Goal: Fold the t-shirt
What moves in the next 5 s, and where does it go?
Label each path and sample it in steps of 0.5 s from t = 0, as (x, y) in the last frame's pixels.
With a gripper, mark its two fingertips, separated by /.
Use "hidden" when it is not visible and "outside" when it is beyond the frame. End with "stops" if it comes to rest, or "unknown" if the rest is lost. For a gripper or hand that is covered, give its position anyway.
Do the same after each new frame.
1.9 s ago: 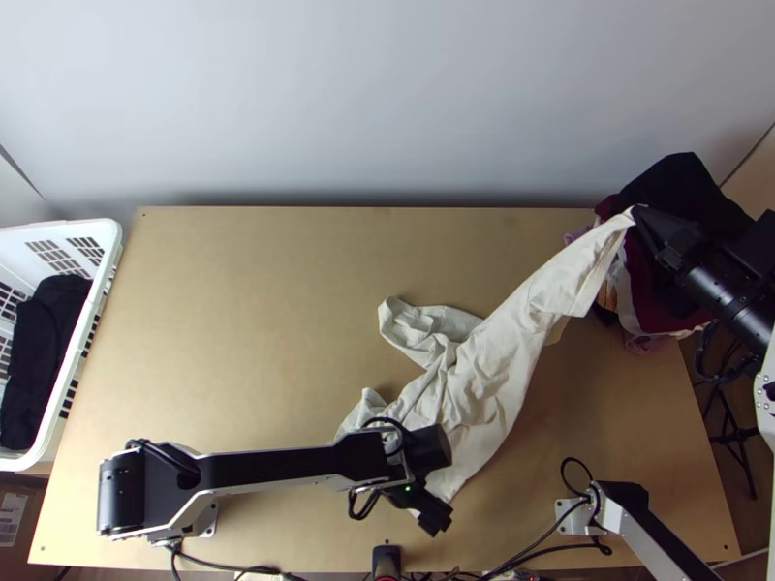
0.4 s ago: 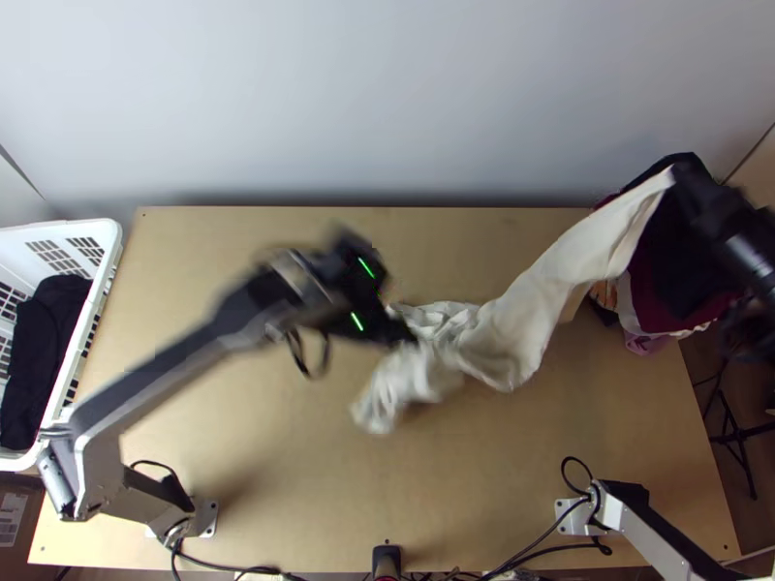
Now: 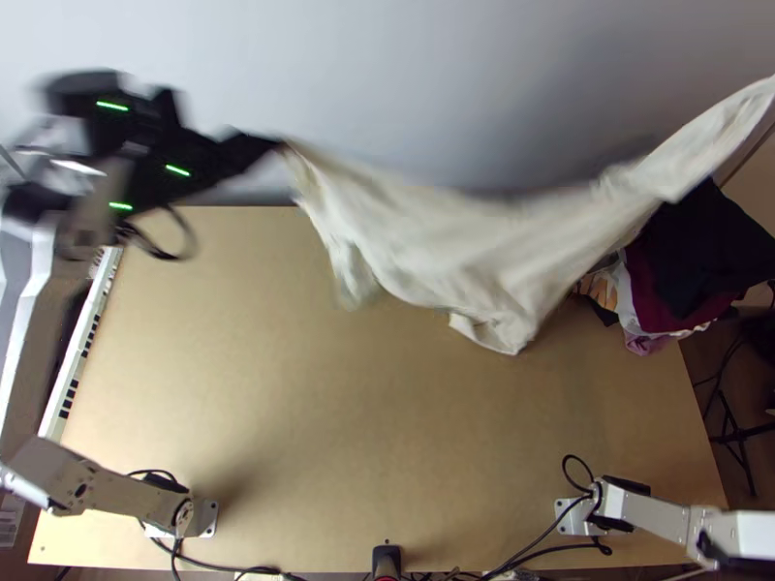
cream t-shirt: (503, 230) (454, 163) (406, 188) (430, 297) (408, 312) (387, 327) (372, 338) (388, 336) (384, 306) (381, 304) (380, 311)
robot's left gripper: (290, 147)/(290, 147) (154, 80)/(154, 80) (121, 75)/(121, 75) (4, 141)/(4, 141) outside outside (147, 204)/(147, 204) (231, 193)/(231, 193) (248, 170)/(248, 170) (245, 174)/(245, 174) (246, 193)/(246, 193)
robot's right gripper: outside outside outside outside outside outside (620, 158)/(620, 158) (532, 151)/(532, 151) (512, 131)/(512, 131) (507, 142)/(507, 142) (498, 173)/(498, 173)

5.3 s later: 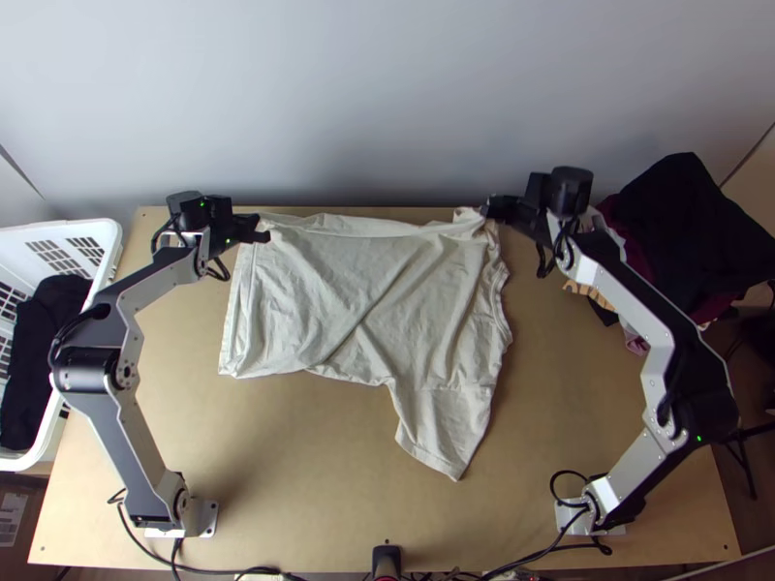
robot's left gripper: (258, 216)/(258, 216) (251, 233)/(251, 233) (249, 252)/(249, 252) (237, 265)/(237, 265) (216, 297)/(245, 299) (204, 312)/(235, 315) (210, 345)/(241, 349) (212, 358)/(242, 362) (218, 370)/(248, 376) (234, 364)/(235, 365) (228, 359)/(228, 359)
robot's right gripper: (489, 198)/(489, 198) (482, 246)/(482, 246) (473, 294)/(473, 294) (469, 329)/(477, 327) (462, 347)/(498, 337) (467, 354)/(503, 349) (472, 416)/(504, 410) (466, 453)/(497, 440) (461, 472)/(491, 455) (456, 475)/(485, 457) (449, 483)/(478, 462)

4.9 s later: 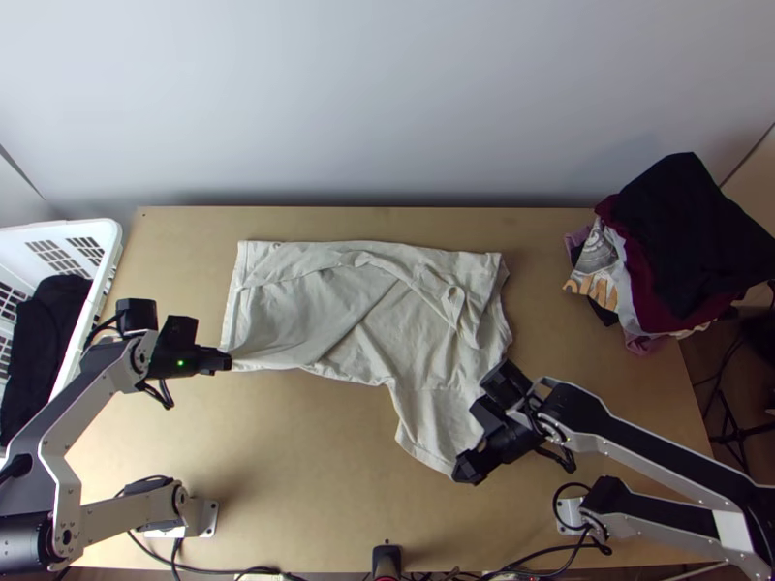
cream t-shirt: (378, 327) (378, 326) (377, 323) (371, 311) (367, 292) (371, 281) stops
robot's left gripper: (229, 359)/(229, 359) (226, 356)/(226, 356) (222, 357)/(222, 357) (204, 317)/(204, 317) (208, 278)/(208, 278) (206, 248)/(206, 248) (244, 257)/(244, 257) (222, 271)/(248, 259) (207, 272)/(234, 258) (223, 283)/(246, 268) (269, 280)/(282, 262)
robot's right gripper: (450, 481)/(479, 462) (444, 471)/(469, 455) (447, 432)/(447, 432) (454, 358)/(454, 357) (475, 268)/(475, 268) (506, 229)/(506, 229) (483, 238)/(483, 238) (487, 256)/(512, 258) (538, 224)/(575, 228) stops

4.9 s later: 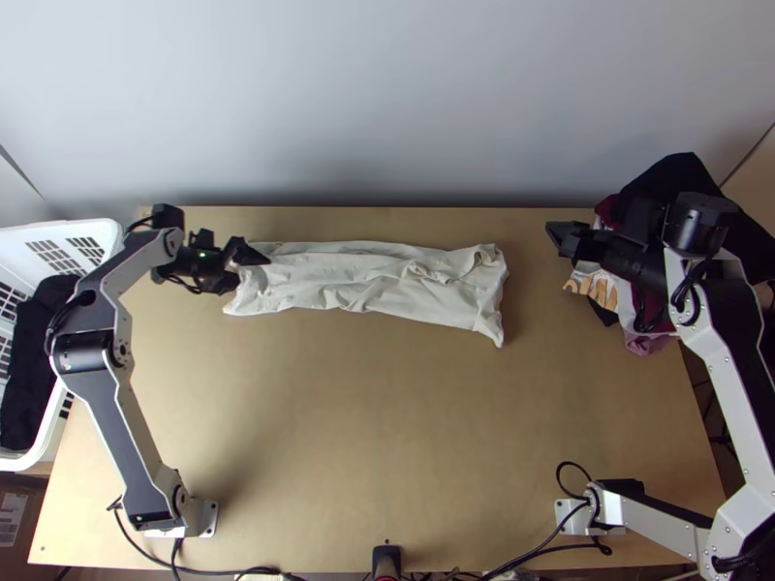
cream t-shirt: (374, 283) (367, 284) (359, 285) (344, 287) (354, 288) (372, 287) (389, 287) (404, 288) (414, 288) stops
robot's left gripper: (254, 281)/(270, 261) (278, 265)/(279, 264) (222, 267)/(222, 267) (205, 279)/(205, 278) (246, 264)/(247, 263) (304, 260)/(305, 260) (379, 259)/(380, 259) (441, 277)/(442, 277) (448, 271)/(475, 271) (436, 256)/(471, 251) (341, 248)/(377, 247)
robot's right gripper: (542, 223)/(579, 231) (537, 229)/(574, 237) (537, 234)/(574, 242) (533, 244)/(569, 251) (524, 257)/(561, 263) (525, 267)/(561, 272) (522, 290)/(557, 294) (518, 313)/(552, 318) (520, 328)/(555, 333) (519, 328)/(553, 333) (480, 319)/(510, 332)

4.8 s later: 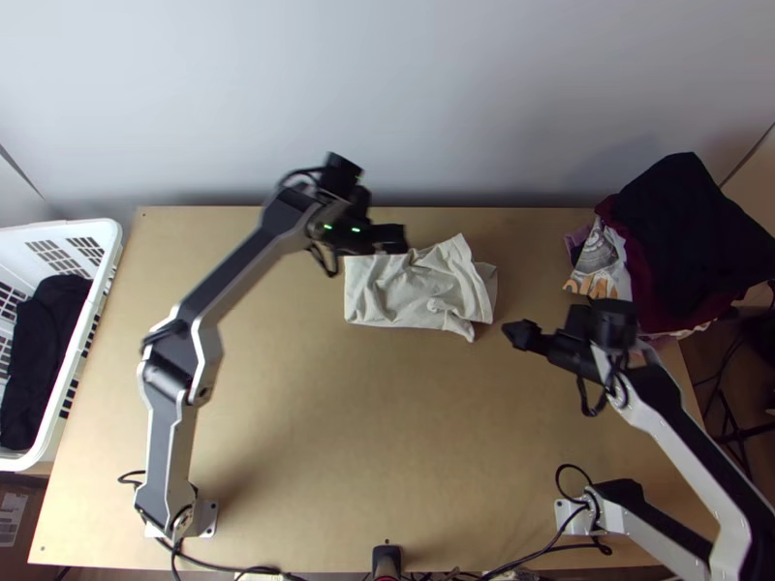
cream t-shirt: (419, 287) (419, 287) (413, 285) (403, 282) (432, 241) (562, 159) (680, 153) (706, 198) (709, 220) (714, 220) (723, 212)
black folded garment: (693, 234) (693, 234) (693, 234) (693, 234) (693, 234) (693, 234) (693, 234) (691, 239) (682, 247) (686, 244) (696, 235)
robot's left gripper: (376, 251)/(412, 250) (283, 242)/(320, 238) (214, 257)/(252, 250) (193, 286)/(231, 277) (186, 301)/(224, 292) (189, 314)/(226, 305) (195, 321)/(231, 312) (196, 330)/(232, 323) (192, 337)/(228, 331) (192, 342)/(228, 335) (192, 346)/(228, 339)
robot's right gripper: (499, 326)/(530, 337) (454, 304)/(481, 319) (437, 294)/(464, 310) (422, 289)/(426, 291) (448, 227)/(453, 228) (570, 143)/(574, 146) (713, 133)/(718, 136) (754, 201)/(759, 205) (704, 264)/(709, 267) (712, 241)/(748, 264) (695, 247)/(742, 267)

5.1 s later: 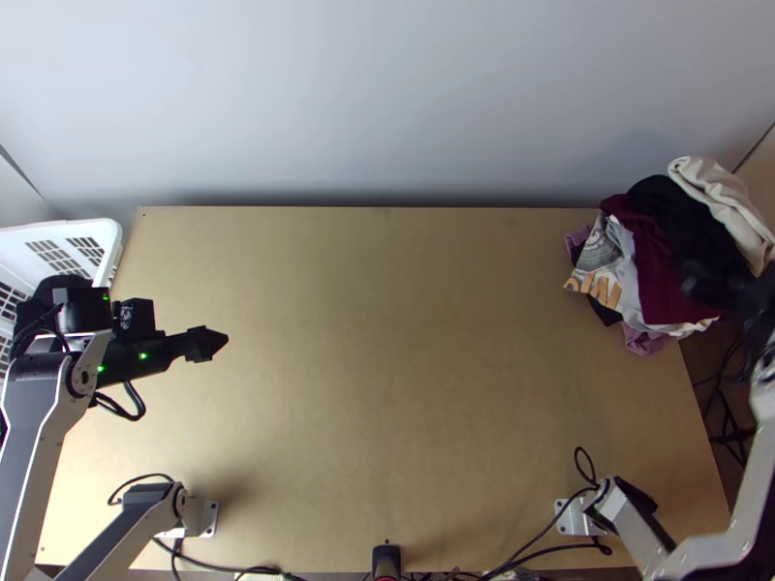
cream t-shirt: (725, 211) (735, 188) hidden hidden hidden hidden hidden hidden hidden hidden hidden
black folded garment: (697, 232) (719, 224) hidden hidden hidden hidden hidden hidden hidden hidden hidden
robot's left gripper: (192, 347)/(228, 340) (187, 352)/(224, 352) (181, 363)/(219, 365) (185, 370)/(221, 373) (200, 373)/(235, 380) (205, 376)/(236, 380) (212, 402)/(232, 387) (174, 358)/(214, 366) stops
robot's right gripper: (682, 257)/(730, 275) (599, 308)/(644, 317) (560, 349)/(603, 343) (529, 381)/(568, 365) (525, 385)/(563, 369) (532, 375)/(571, 365) (532, 380)/(571, 372) (550, 361)/(591, 356) stops

